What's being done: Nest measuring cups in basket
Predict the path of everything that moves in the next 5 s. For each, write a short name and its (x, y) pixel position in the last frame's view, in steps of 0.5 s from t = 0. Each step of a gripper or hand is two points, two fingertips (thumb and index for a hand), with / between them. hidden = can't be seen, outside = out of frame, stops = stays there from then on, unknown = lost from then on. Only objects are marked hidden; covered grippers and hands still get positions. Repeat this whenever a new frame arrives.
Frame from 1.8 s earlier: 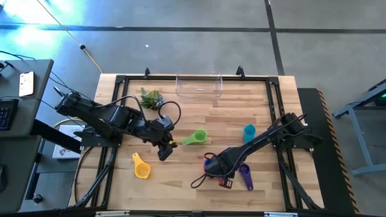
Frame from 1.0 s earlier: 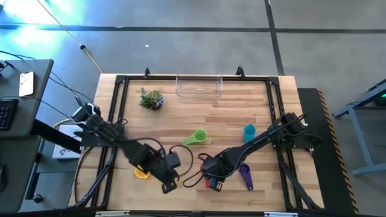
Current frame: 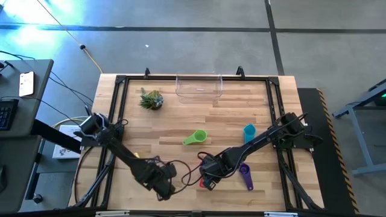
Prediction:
robot's left gripper: (164, 177)/(165, 180) (152, 175)/(153, 178) (154, 170)/(154, 170) (167, 175)/(167, 176) (151, 168)/(151, 168) (140, 162)/(140, 163) (141, 161)/(140, 164) (146, 161)/(145, 166) (147, 163)/(146, 167) (148, 164)/(147, 167) (150, 167)/(150, 167)
robot's right gripper: (213, 178)/(215, 176) (212, 179)/(214, 177) (211, 178)/(213, 176) (211, 178)/(213, 177) (202, 175)/(204, 173) (200, 161)/(202, 159) (199, 153)/(201, 152) (200, 154)/(202, 152) (200, 153)/(202, 152) stops

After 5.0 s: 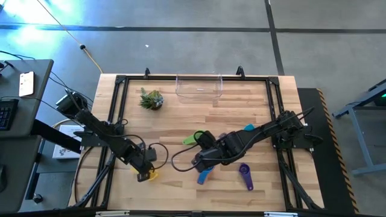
yellow measuring cup: (147, 172) (154, 175) (164, 170) (170, 164) (173, 160) (173, 159) (173, 159) (172, 159) (172, 159) (176, 158) (183, 156)
blue measuring cup: (206, 168) (206, 168) (206, 168) (206, 168) (206, 168) (206, 168) (206, 168) (203, 166) (199, 162) stops
red measuring cup: (206, 168) (206, 168) (206, 168) (206, 168) (206, 168) (206, 168) (206, 168) (203, 166) (200, 162) stops
robot's left gripper: (150, 167)/(150, 167) (156, 169)/(156, 169) (167, 165)/(167, 165) (172, 158)/(172, 158) (174, 154)/(174, 154) (174, 152)/(174, 152) (174, 152)/(174, 152) (174, 153)/(174, 153) (174, 153)/(174, 153) (176, 154)/(176, 154) (183, 150)/(183, 150)
robot's right gripper: (203, 153)/(205, 151) (217, 145)/(219, 143) (215, 135)/(217, 133) (233, 132)/(234, 131) (225, 155)/(226, 153) (217, 170)/(219, 169) (211, 177)/(212, 175) (205, 175)/(207, 174) (198, 171)/(200, 171) (208, 167)/(210, 166) (220, 133)/(222, 131)

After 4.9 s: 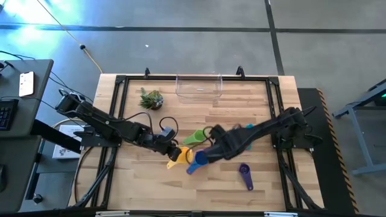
yellow measuring cup: (182, 157) (188, 153) (193, 152) (195, 156) (197, 159) stops
passerby's hand: outside outside outside outside outside outside outside (373, 33)/(368, 27) (384, 70)/(380, 65) (385, 96)/(382, 92) outside
robot's left gripper: (181, 152)/(181, 152) (186, 144)/(186, 144) (194, 148)/(194, 148) (198, 154)/(198, 154) (195, 153)/(195, 153) (196, 153)/(196, 153) (196, 154)/(196, 154) (198, 153)/(199, 153) (197, 153)/(197, 154) (196, 154)/(198, 155) (193, 154)/(196, 155)
robot's right gripper: (221, 139)/(223, 138) (215, 110)/(217, 108) (216, 104)/(218, 102) (216, 105)/(218, 103) (215, 106)/(217, 104) stops

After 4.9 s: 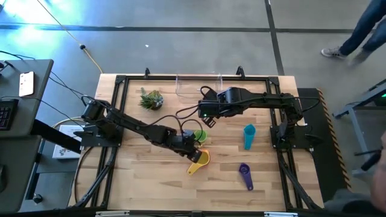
robot's left gripper: (195, 154)/(197, 155) (183, 147)/(185, 149) (169, 130)/(171, 133) (165, 121)/(166, 124) (171, 112)/(173, 116) (183, 112)/(185, 116) (189, 120)/(191, 123) (194, 127)/(196, 131) (195, 129)/(197, 132) stops
robot's right gripper: (215, 108)/(217, 106) (214, 111)/(216, 110) (214, 120)/(217, 119) (220, 137)/(223, 137) (233, 150)/(235, 150) (239, 137)/(242, 137) (241, 125)/(243, 125) stops

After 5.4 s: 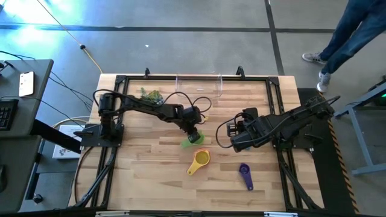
green measuring cup: (194, 139) (192, 142) (194, 148) (195, 154) (198, 159) stops
passerby's hand: outside outside outside (361, 13)/(352, 23) (373, 11)/(364, 22) outside outside outside outside outside outside
robot's left gripper: (196, 135)/(197, 135) (196, 136)/(196, 137) (193, 146)/(193, 146) (193, 146)/(194, 147) (197, 152)/(197, 152) (198, 154)/(199, 154) (198, 154)/(199, 154) (197, 154)/(200, 155) (198, 152)/(200, 154) (195, 147)/(197, 149) (184, 134)/(185, 137)
robot's right gripper: (241, 124)/(243, 123) (241, 123)/(243, 123) (241, 122)/(244, 122) (241, 121)/(243, 120) (240, 121)/(242, 120) (239, 121)/(241, 120) (239, 121)/(241, 120) (239, 121)/(241, 120) (239, 122)/(241, 121) (236, 134)/(239, 133) (240, 145)/(242, 144)

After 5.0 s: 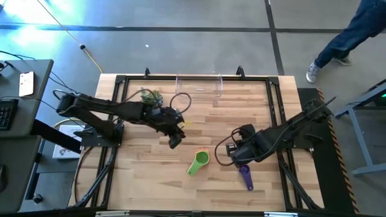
teal measuring cup: hidden (249, 136) (249, 136) (249, 136) (249, 135) (246, 136) (235, 137) (225, 137) (219, 134) (218, 128) (218, 124)
robot's left gripper: (184, 134)/(185, 137) (170, 126)/(171, 129) (165, 120)/(165, 124) (165, 113)/(166, 116) (164, 103)/(165, 106) (163, 101)/(164, 103) (159, 105)/(160, 108) (156, 119)/(157, 122) (163, 133)/(163, 136) (176, 146)/(176, 149) (185, 151)/(186, 154)
robot's right gripper: (240, 145)/(242, 144) (239, 140)/(244, 140) (242, 133)/(246, 133) (243, 132)/(247, 132) (244, 131)/(247, 130) (245, 132)/(245, 132) (230, 131)/(230, 131) (220, 130)/(220, 130) (219, 127)/(219, 127) (218, 122)/(218, 122) (215, 114)/(215, 114)

